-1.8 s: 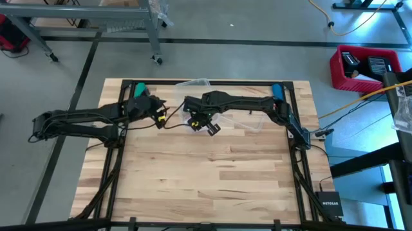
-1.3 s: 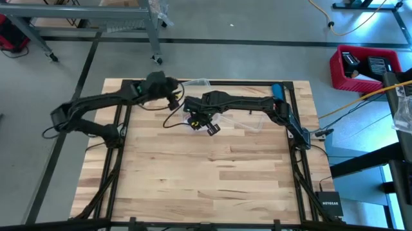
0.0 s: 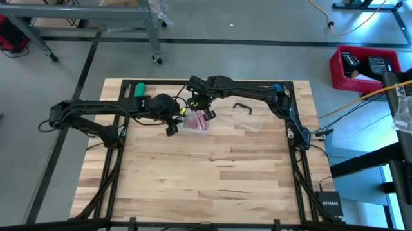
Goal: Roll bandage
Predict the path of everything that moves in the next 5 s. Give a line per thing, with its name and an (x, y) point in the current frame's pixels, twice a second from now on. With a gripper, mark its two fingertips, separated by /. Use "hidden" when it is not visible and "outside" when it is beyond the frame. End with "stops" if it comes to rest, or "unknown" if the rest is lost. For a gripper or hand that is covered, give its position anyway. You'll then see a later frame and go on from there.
clear plastic box of bandages: (192, 114) (191, 114) (192, 114) (196, 115) (199, 117) (200, 120) (200, 123) (201, 122) (201, 125) (203, 131) (203, 133)
robot's left gripper: (181, 116)/(182, 121) (158, 98)/(162, 104) (151, 107)/(155, 112) (171, 121)/(173, 126) (173, 120)/(175, 125) (173, 121)/(174, 126) (173, 122)/(175, 127) (174, 122)/(175, 127) (174, 121)/(176, 127) stops
robot's right gripper: (197, 106)/(197, 106) (205, 108)/(205, 108) (209, 116)/(209, 116) (209, 116)/(209, 116) (214, 119)/(214, 119) (200, 120)/(200, 120) (203, 116)/(203, 116) (217, 117)/(217, 117) (210, 125)/(210, 125) (207, 130)/(207, 130) (206, 123)/(206, 123)

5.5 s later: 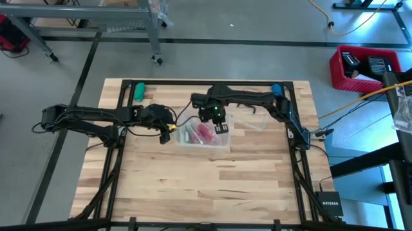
robot's left gripper: (176, 124)/(177, 130) (176, 124)/(177, 130) (176, 125)/(177, 131) (176, 126)/(177, 132) (170, 119)/(172, 125) (169, 118)/(171, 124) (173, 115)/(174, 122) stops
robot's right gripper: (218, 124)/(218, 124) (205, 138)/(205, 138) (193, 140)/(193, 140) (204, 136)/(204, 136) (209, 126)/(209, 126) (227, 93)/(227, 93) (246, 98)/(247, 97) (244, 106)/(247, 102) (246, 105)/(247, 103) stops

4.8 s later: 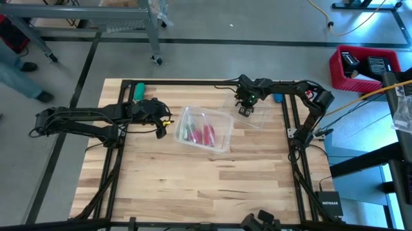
clear plastic box of bandages: (204, 130) (204, 130) (204, 130) (204, 130) (204, 130) (204, 130) (204, 130) (204, 130) (204, 130) (202, 129) (191, 124)
clear lid with black handle: (244, 108) (243, 108) (243, 108) (246, 107) (249, 108) (249, 109) (249, 109) (250, 109) (250, 110) (252, 114) (252, 115)
robot's left gripper: (172, 115)/(174, 121) (172, 116)/(174, 122) (172, 116)/(173, 122) (172, 116)/(173, 122) (172, 116)/(173, 122) (172, 116)/(173, 122) (172, 116)/(173, 122) (176, 118)/(177, 124) (185, 130)/(186, 137) (177, 130)/(177, 137) (170, 122)/(171, 129)
robot's right gripper: (246, 109)/(247, 107) (246, 107)/(247, 105) (246, 106)/(246, 106) (249, 103)/(249, 103) (252, 95)/(252, 95) (247, 107)/(249, 102) (253, 128)/(256, 123) (250, 130)/(253, 125) (252, 133)/(255, 128) (236, 144)/(238, 138) (211, 136)/(213, 130)

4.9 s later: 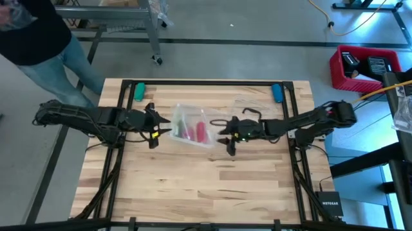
clear plastic box of bandages: (195, 126) (176, 116) (173, 114) stops
clear lid with black handle: (252, 115) (252, 115) (251, 115) (239, 131) (236, 139) (232, 147) (231, 147) (230, 149) (229, 154) (230, 158) (229, 159)
robot's left gripper: (170, 123)/(171, 129) (170, 123)/(171, 130) (176, 129)/(177, 135) (183, 145)/(184, 152) (185, 158)/(186, 164) (197, 151)/(199, 157) (200, 146)/(203, 151) (202, 147)/(205, 152) (202, 153)/(204, 158) stops
robot's right gripper: (217, 140)/(218, 134) (205, 128)/(207, 121) (244, 131)/(246, 125) (232, 155)/(233, 148) (230, 167)/(230, 160) (251, 154)/(255, 148) (255, 150)/(259, 146) (250, 153)/(256, 149) (249, 156)/(253, 152) (251, 162)/(256, 159) (251, 161)/(257, 159)

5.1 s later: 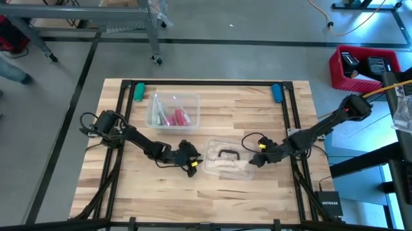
clear lid with black handle: (229, 158) (227, 158) (224, 158) (221, 160) (218, 155) (221, 124) (220, 124) (214, 121) (210, 126) (218, 128) (225, 130)
robot's left gripper: (201, 154)/(203, 160) (201, 155)/(203, 160) (201, 158)/(202, 163) (194, 154)/(195, 161) (201, 148)/(201, 156) (197, 134)/(199, 142) (198, 129)/(200, 136) (209, 129)/(210, 135) (210, 131)/(211, 136) (211, 133)/(211, 133) (210, 135)/(210, 136)
robot's right gripper: (249, 162)/(255, 159) (240, 160)/(243, 156) (240, 160)/(240, 160) (237, 158)/(236, 157) (235, 145)/(235, 145) (236, 138)/(236, 137) (233, 134)/(233, 134) (227, 131)/(227, 131) (222, 135)/(223, 133) (221, 137)/(222, 132) (222, 142)/(223, 138)

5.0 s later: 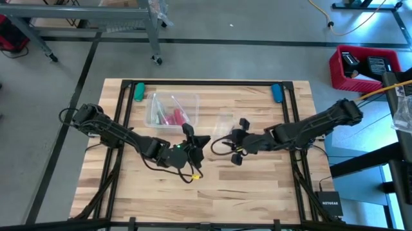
clear lid with black handle: (225, 130) (234, 128) (235, 127) (231, 127) (226, 126) (222, 122) (219, 119) (218, 119) (219, 119) (215, 121) (202, 119)
robot's left gripper: (210, 135)/(210, 136) (208, 145)/(208, 146) (199, 149)/(200, 150) (199, 150)/(200, 151) (202, 157)/(202, 158) (206, 150)/(207, 154) (209, 125)/(212, 132) (215, 124)/(217, 129) (217, 119)/(219, 125) (218, 123)/(218, 124) (201, 120)/(201, 121)
robot's right gripper: (222, 142)/(223, 138) (232, 145)/(233, 140) (235, 149)/(236, 144) (234, 147)/(234, 147) (229, 148)/(229, 148) (229, 139)/(229, 139) (228, 142)/(228, 142) (227, 143)/(227, 143) (228, 144)/(228, 144) (227, 144)/(227, 143) (246, 141)/(244, 134)

